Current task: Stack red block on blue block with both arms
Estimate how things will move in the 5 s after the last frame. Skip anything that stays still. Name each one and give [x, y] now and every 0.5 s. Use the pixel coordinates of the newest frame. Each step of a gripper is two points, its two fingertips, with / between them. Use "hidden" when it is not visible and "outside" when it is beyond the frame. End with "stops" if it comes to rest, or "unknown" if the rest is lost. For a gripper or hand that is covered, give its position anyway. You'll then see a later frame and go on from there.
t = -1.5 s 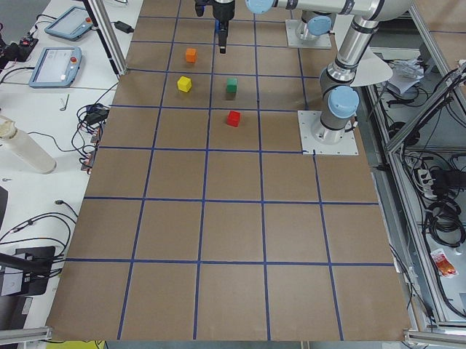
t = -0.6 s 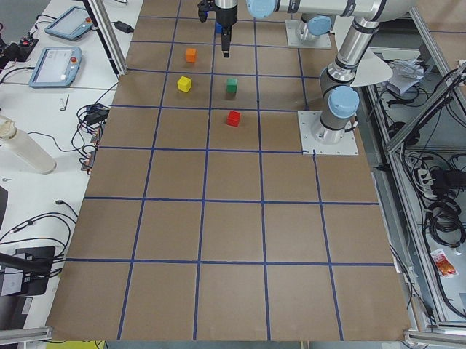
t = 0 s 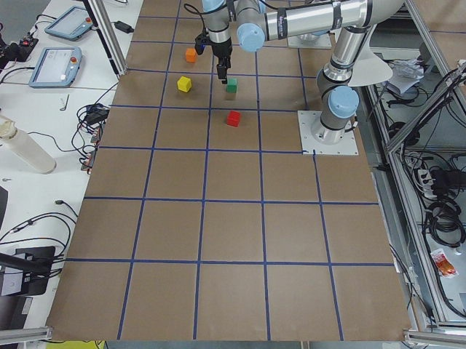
red block: [234, 119] [234, 119] [234, 119] [233, 118] [227, 110] [220, 92] [213, 74] [209, 64] [209, 66] stops
robot's left gripper: [226, 83]/[229, 69] [227, 110]/[231, 96] [232, 122]/[236, 108] [230, 124]/[233, 114] [221, 111]/[223, 104] [204, 74]/[205, 66] [206, 62]/[207, 55] [207, 70]/[209, 63] [204, 72]/[207, 64] [199, 66]/[205, 54] [212, 57]/[218, 43]
robot's right gripper: outside outside outside outside outside outside outside outside outside [227, 0]/outside [223, 8]/outside

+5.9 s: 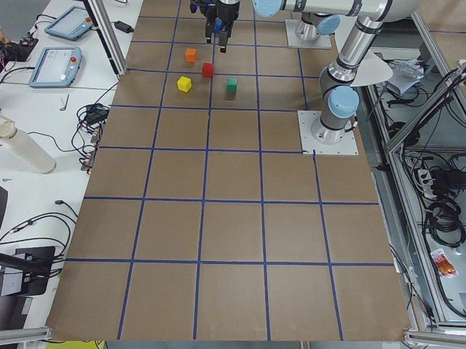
red block: [208, 70] [208, 70] [208, 70] [208, 70] [208, 70] [210, 51] [212, 29] [214, 15] stops
robot's right gripper: [210, 46]/[213, 36] [209, 60]/[212, 51] [208, 70]/[211, 60] [209, 75]/[212, 65] [208, 74]/[210, 68] [205, 56]/[208, 50] [210, 29]/[212, 24] [220, 15]/[220, 10] [223, 14]/[221, 9] [220, 19]/[218, 14] [220, 21]/[218, 16]

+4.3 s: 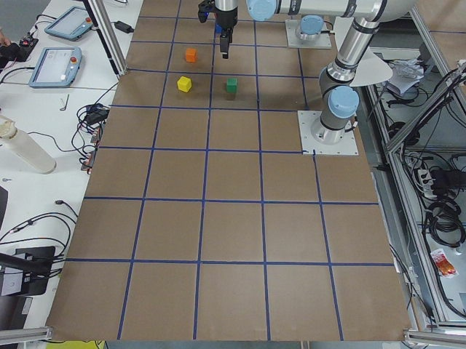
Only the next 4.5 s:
robot's right gripper: [221, 17]/[219, 12] [219, 21]/[217, 16] [221, 21]/[220, 17] [221, 21]/[219, 16] [221, 22]/[220, 17] [222, 22]/[220, 16] [222, 17]/[219, 9] outside outside outside

